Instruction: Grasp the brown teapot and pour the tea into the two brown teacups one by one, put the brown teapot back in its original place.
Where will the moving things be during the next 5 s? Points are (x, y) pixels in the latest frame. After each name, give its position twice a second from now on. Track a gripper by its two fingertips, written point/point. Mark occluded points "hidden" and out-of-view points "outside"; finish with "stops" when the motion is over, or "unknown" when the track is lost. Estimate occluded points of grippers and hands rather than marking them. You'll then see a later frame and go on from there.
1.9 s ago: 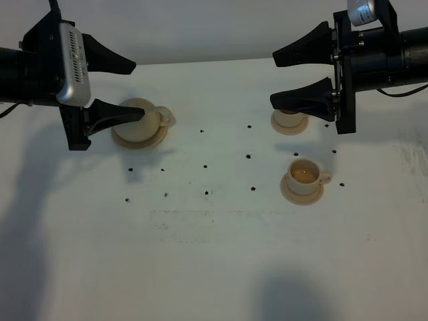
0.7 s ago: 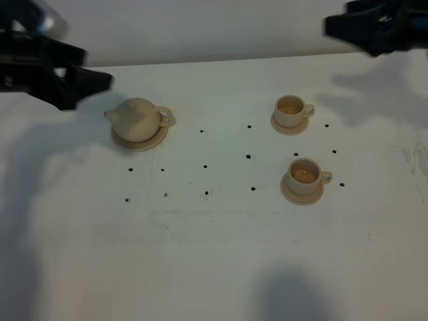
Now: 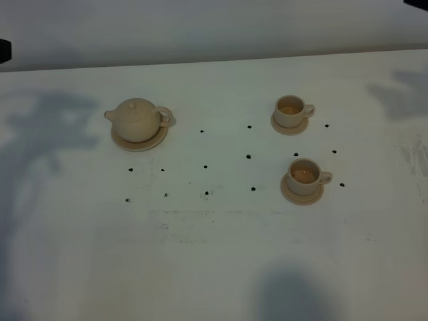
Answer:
left gripper: (0, 37)/(11, 50) (10, 42)/(17, 51) (59, 55)/(63, 62) (97, 66)/(101, 73) (125, 54)/(127, 62) (149, 57)/(149, 66) (156, 56)/(154, 65) (158, 54)/(154, 65) (172, 57)/(167, 68) (185, 63)/(179, 74) (191, 67)/(182, 78)

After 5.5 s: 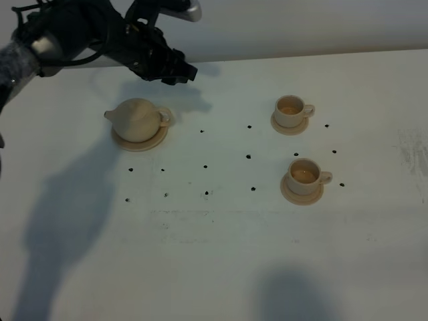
left gripper: (196, 70)/(185, 81) (199, 79)/(186, 90) (201, 88)/(186, 100) (201, 96)/(185, 108) (201, 100)/(185, 113) (201, 107)/(186, 122) (204, 108)/(189, 123) (207, 110)/(191, 123) (209, 111)/(193, 124) (207, 119)/(191, 131) (200, 127)/(181, 140)

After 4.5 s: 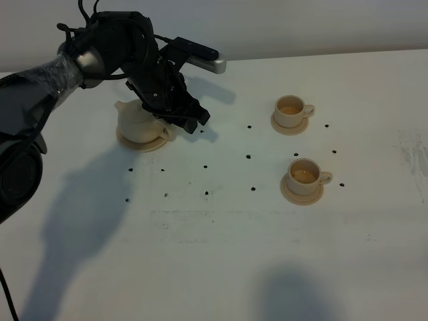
left gripper: (207, 118)/(191, 131) (200, 127)/(181, 140) (199, 128)/(180, 141) (201, 130)/(184, 144) (195, 137)/(176, 152) (186, 142)/(166, 156) (192, 137)/(175, 151) (187, 149)/(171, 156) (178, 171)/(162, 172) (182, 170)/(163, 172) (187, 164)/(166, 169)

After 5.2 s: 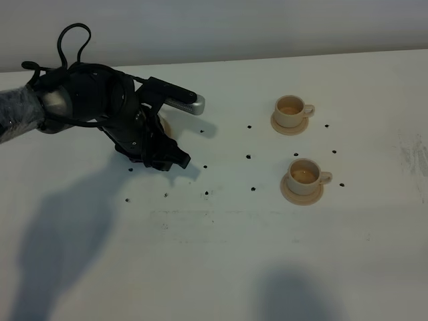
left gripper: (187, 163)/(166, 169) (183, 168)/(161, 175) (174, 168)/(153, 175) (165, 166)/(142, 173) (155, 165)/(133, 171) (147, 167)/(126, 170) (136, 162)/(117, 165) (123, 155)/(105, 159) (102, 152)/(89, 156) (102, 136)/(106, 154) (106, 137)/(110, 156)

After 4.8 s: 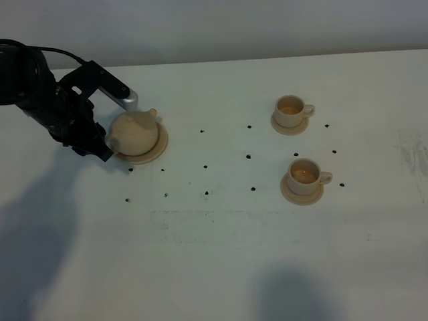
brown teapot: (134, 133) (134, 133) (134, 133) (134, 133) (134, 133) (134, 133) (134, 133) (134, 133) (134, 127) (139, 116) (171, 94)
left gripper: (105, 137)/(109, 156) (109, 137)/(113, 155) (110, 137)/(114, 155) (112, 138)/(115, 156) (113, 139)/(117, 157) (114, 139)/(118, 157) (113, 140)/(118, 156) (112, 141)/(117, 155) (111, 133)/(115, 147) (116, 121)/(120, 135) (147, 99)/(149, 111)

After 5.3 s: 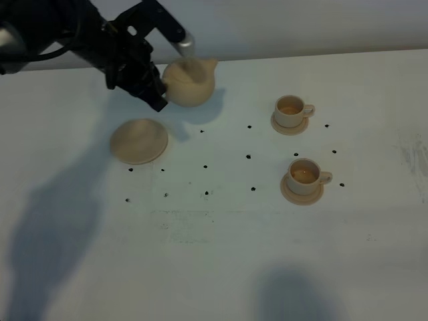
brown teapot: (189, 82) (213, 81) (238, 79) (246, 79) (251, 80) (252, 81) (252, 79) (255, 77) (258, 79) (261, 80) (255, 79)
left gripper: (164, 86)/(165, 97) (189, 84)/(190, 94) (215, 81)/(215, 92) (222, 81)/(222, 90) (228, 79)/(227, 88) (229, 78)/(227, 86) (229, 75)/(228, 82) (232, 72)/(231, 79) (235, 72)/(234, 78) (238, 71)/(237, 77) (233, 70)/(232, 76)

